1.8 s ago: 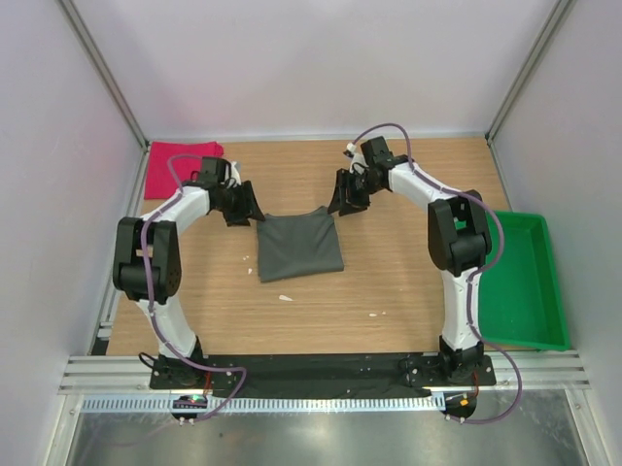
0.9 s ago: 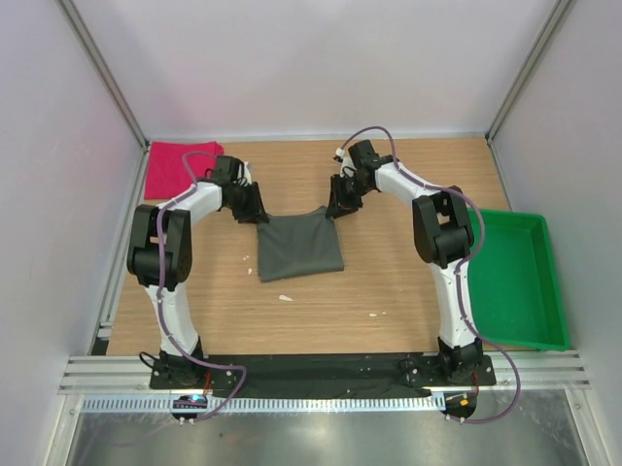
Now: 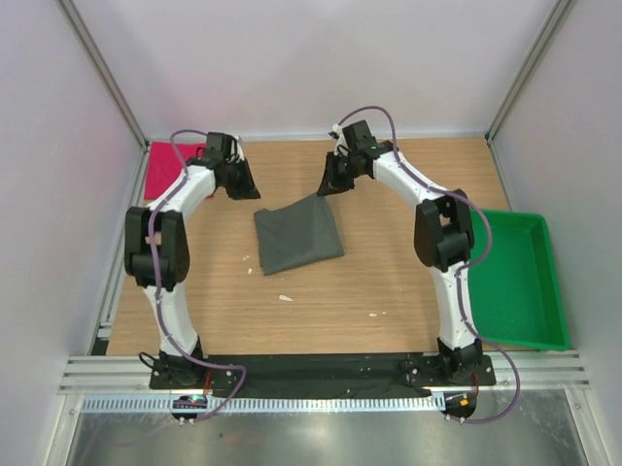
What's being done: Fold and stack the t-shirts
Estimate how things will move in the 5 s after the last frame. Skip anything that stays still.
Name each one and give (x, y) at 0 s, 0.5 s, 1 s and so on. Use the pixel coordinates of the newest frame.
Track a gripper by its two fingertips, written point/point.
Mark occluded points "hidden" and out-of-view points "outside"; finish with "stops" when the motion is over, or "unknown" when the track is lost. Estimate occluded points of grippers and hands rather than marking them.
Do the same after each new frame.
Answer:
robot's left gripper: (258, 197)/(260, 197) (237, 202)/(255, 197) (250, 213)/(265, 207) (256, 216)/(263, 213) (255, 215)/(263, 211) (259, 214)/(259, 214) (247, 215)/(257, 211) (276, 166)/(291, 166) (317, 191)/(325, 194) (317, 195)/(323, 198) (322, 197)/(323, 197)
robot's right gripper: (320, 195)/(321, 195) (334, 198)/(348, 200) (323, 196)/(332, 198) (320, 195)/(323, 195) (321, 200)/(326, 201) (322, 201)/(323, 201) (314, 182)/(324, 182) (331, 222)/(341, 224) (330, 224)/(338, 226) (330, 228)/(336, 230) (329, 233)/(334, 234)

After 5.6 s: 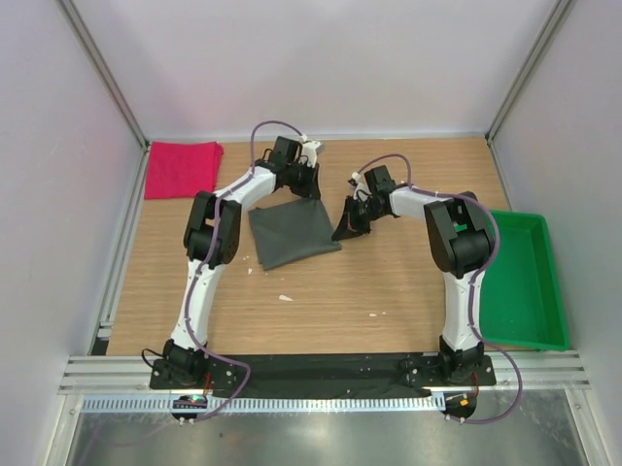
dark grey folded t-shirt: (294, 232) (294, 231) (294, 231) (294, 230) (294, 230) (296, 226) (297, 223) (295, 226) (294, 226) (281, 221) (260, 207)
robot's left gripper: (320, 195)/(320, 195) (289, 172)/(313, 176) (229, 203)/(247, 184) (194, 226)/(218, 206) (195, 257)/(218, 234) (209, 269)/(226, 241) (239, 254)/(249, 225) (258, 252)/(265, 224) (265, 240)/(269, 219) (263, 222)/(263, 222) (228, 167)/(228, 167)
robot's right gripper: (334, 239)/(334, 239) (334, 212)/(343, 213) (303, 256)/(327, 234) (292, 288)/(299, 258) (274, 276)/(275, 257) (273, 256)/(273, 256) (273, 248)/(273, 248) (271, 243)/(271, 243) (272, 240)/(272, 240) (282, 250)/(298, 219) (328, 264)/(353, 238)

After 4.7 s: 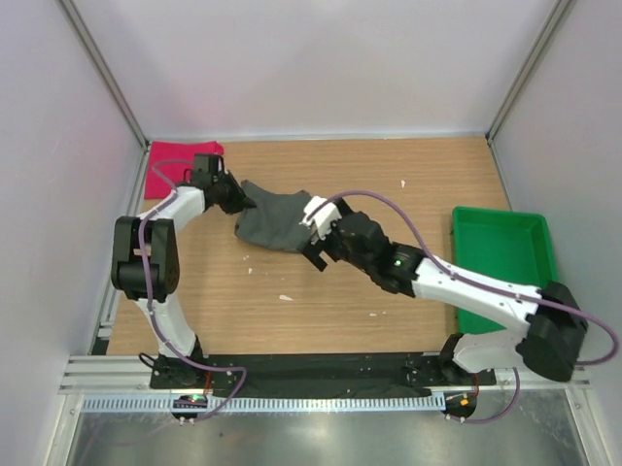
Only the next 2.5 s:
dark grey folded t-shirt: (275, 218) (250, 199) (225, 180) (204, 164) (200, 166) (196, 168)
robot's left gripper: (254, 205)/(254, 205) (217, 161)/(217, 161) (198, 147)/(199, 147) (192, 133)/(193, 134) (185, 133)/(185, 133) (170, 140)/(172, 140)
robot's right gripper: (306, 247)/(329, 218) (333, 269)/(358, 244) (333, 271)/(358, 245) (332, 270)/(356, 245) stops

